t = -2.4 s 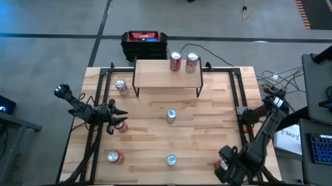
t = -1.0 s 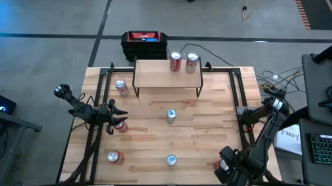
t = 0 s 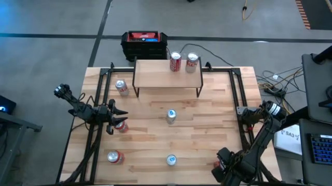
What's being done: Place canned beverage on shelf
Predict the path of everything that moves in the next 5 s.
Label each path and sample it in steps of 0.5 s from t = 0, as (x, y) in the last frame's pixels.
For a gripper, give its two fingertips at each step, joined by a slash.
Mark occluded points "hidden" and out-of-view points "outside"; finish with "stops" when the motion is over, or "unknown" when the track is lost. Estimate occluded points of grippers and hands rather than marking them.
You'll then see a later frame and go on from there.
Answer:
red soda can: (221, 165) hidden hidden hidden (198, 118) (195, 116) (192, 115) stops
robot's right gripper: (220, 172)/(232, 163) (220, 170)/(228, 165) (213, 161)/(221, 155) (200, 131)/(208, 125) (193, 116)/(200, 110) (189, 116)/(196, 110) (188, 116)/(196, 107) (186, 118)/(191, 107) (180, 122)/(177, 109) (173, 123)/(171, 109) (172, 120)/(170, 107)

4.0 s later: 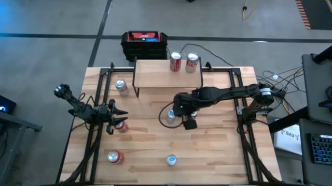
slim silver can with blue tab: (171, 117) (171, 117) (171, 117) (171, 117) (171, 117) (170, 116) (170, 115) (171, 114) (173, 112) (175, 110) (177, 110)
robot's right gripper: (180, 122)/(177, 109) (173, 123)/(171, 109) (172, 120)/(170, 107) (173, 121)/(171, 108) (170, 120)/(169, 113) (169, 120)/(169, 110) (169, 117)/(169, 110) (168, 112)/(172, 106) (170, 110)/(175, 104) (171, 109)/(177, 105) (173, 108)/(179, 105)

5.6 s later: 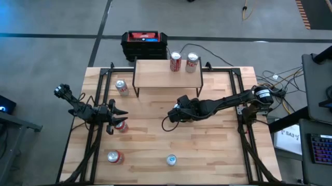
robot's right gripper: (173, 108)/(180, 105) (170, 113)/(179, 105) (174, 120)/(180, 108) (173, 112)/(180, 102) (173, 112)/(179, 103) (173, 110)/(178, 106) (173, 107)/(180, 105) (175, 106)/(182, 103) (171, 107)/(179, 101) (172, 112)/(177, 101) (172, 108)/(178, 97)

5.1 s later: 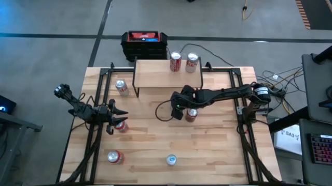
robot's right gripper: (172, 107)/(178, 96) (174, 108)/(179, 97) (171, 108)/(176, 98) (169, 107)/(173, 100) (170, 102)/(176, 100) (171, 101)/(176, 98) (171, 101)/(177, 99) (172, 102)/(178, 100) (168, 105)/(177, 101) (171, 112)/(182, 107) (172, 115)/(185, 112)

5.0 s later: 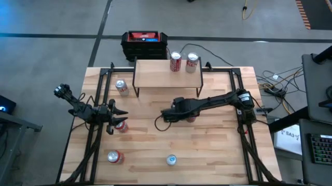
robot's right gripper: (172, 115)/(185, 113) (171, 111)/(184, 107) (170, 109)/(183, 107) (171, 106)/(182, 105) (173, 105)/(180, 104) (176, 106)/(176, 106) (173, 109)/(176, 108) (170, 107)/(183, 105) (171, 101)/(184, 99) (171, 100)/(183, 99) (173, 100)/(180, 100)

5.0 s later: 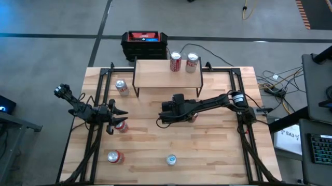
slim silver can with blue tab: (176, 104) (175, 104) (170, 96) hidden hidden hidden hidden hidden (163, 67) stops
robot's right gripper: (173, 100)/(180, 100) (172, 102)/(179, 101) (167, 94)/(174, 92) (160, 82)/(168, 80) (158, 74)/(165, 71) (158, 68)/(165, 64) (157, 63)/(164, 60) (157, 61)/(164, 57) stops

